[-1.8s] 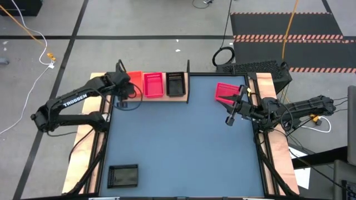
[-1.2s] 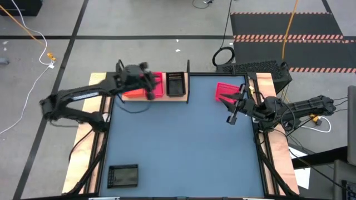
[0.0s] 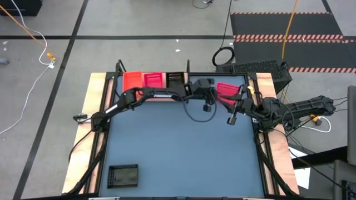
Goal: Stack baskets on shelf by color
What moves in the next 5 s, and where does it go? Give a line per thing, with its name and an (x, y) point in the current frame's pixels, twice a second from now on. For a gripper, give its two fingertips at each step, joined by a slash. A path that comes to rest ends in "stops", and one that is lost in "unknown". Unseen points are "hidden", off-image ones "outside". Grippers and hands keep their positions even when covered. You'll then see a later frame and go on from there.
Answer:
pink plastic basket: (228, 93) (228, 93) (228, 93) (227, 95) (220, 108) (203, 131) (205, 128) (207, 128) (206, 126) (207, 128) (208, 129)
robot's left gripper: (221, 94)/(220, 98) (220, 96)/(220, 100) (218, 96)/(218, 100) (217, 100)/(217, 102) (214, 111)/(214, 112) (189, 129)/(189, 129) (195, 121)/(192, 125) (197, 121)/(192, 121) (199, 121)/(195, 121) (202, 123)/(198, 123) (205, 118)/(201, 118)
robot's right gripper: (219, 99)/(220, 96) (218, 100)/(219, 98) (217, 100)/(218, 98) (217, 103)/(218, 100) (219, 107)/(219, 104) (220, 111)/(220, 108) (221, 113)/(221, 110) (222, 116)/(222, 113) stops

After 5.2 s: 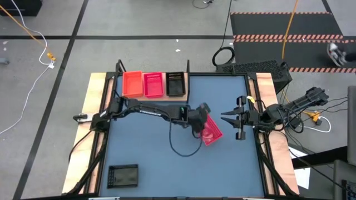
pink plastic basket: (209, 130) (208, 129) (207, 129) (207, 128) (206, 128) (206, 128) (191, 112) (176, 95) (163, 84) (156, 81) (153, 81)
robot's left gripper: (204, 113)/(200, 115) (205, 115)/(207, 119) (217, 136)/(218, 141) (215, 137)/(217, 142) (212, 138)/(213, 143) (209, 141)/(209, 144) (201, 147)/(201, 147) (178, 117)/(178, 117) (156, 94)/(156, 95) (150, 88)/(150, 89) (151, 90)/(151, 92)

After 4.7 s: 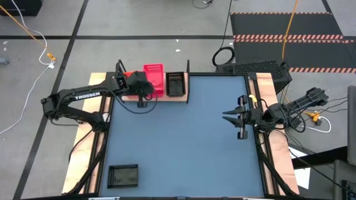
black plastic basket: (123, 176) (123, 176) (123, 176) (123, 176) (123, 176) (123, 176) (123, 176) (123, 176) (123, 176) (123, 175) (130, 167)
robot's left gripper: (151, 90)/(151, 90) (151, 90)/(152, 92) (151, 91)/(151, 92) (150, 87)/(151, 93) (151, 89)/(153, 95) (153, 90)/(153, 96) (157, 97)/(158, 103) (154, 138)/(158, 142) (138, 167)/(144, 168) (132, 177)/(139, 178) (141, 174)/(141, 175)
robot's right gripper: (223, 116)/(223, 113) (223, 116)/(223, 113) (223, 116)/(223, 113) (223, 117)/(223, 113) (223, 116)/(223, 113) (223, 116)/(223, 113) (224, 116)/(224, 113) (229, 111)/(229, 107) (229, 105)/(230, 102) (224, 105)/(226, 102) (225, 105)/(226, 102)

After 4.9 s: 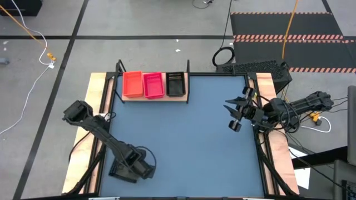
black plastic basket: (126, 169) (147, 161) (160, 125) (166, 83) (173, 73) (175, 79) (175, 80) (175, 82) stops
robot's left gripper: (139, 174)/(140, 175) (155, 170)/(155, 170) (160, 140)/(160, 140) (169, 89)/(169, 89) (171, 85)/(172, 86) (174, 90)/(174, 91) (173, 90)/(173, 91) (172, 87)/(174, 92) (172, 89)/(174, 95) (164, 100)/(166, 106) (144, 99)/(146, 104)
robot's right gripper: (225, 105)/(226, 102) (224, 105)/(225, 102) (224, 105)/(225, 102) (224, 106)/(225, 103) (222, 107)/(223, 103) (222, 107)/(223, 103) (222, 107)/(223, 103) (222, 107)/(223, 103) (221, 107)/(222, 104) (216, 104)/(217, 101) (222, 109)/(222, 107)

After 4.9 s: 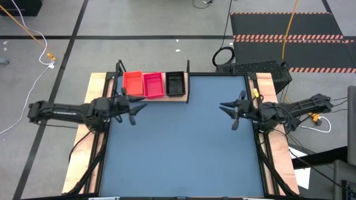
robot's left gripper: (146, 98)/(148, 104) (140, 100)/(142, 105) (140, 99)/(142, 104) (140, 107)/(141, 113) stops
robot's right gripper: (220, 106)/(221, 104) (223, 115)/(223, 113) (222, 110)/(223, 108) (226, 110)/(226, 108) (225, 116)/(225, 114) stops

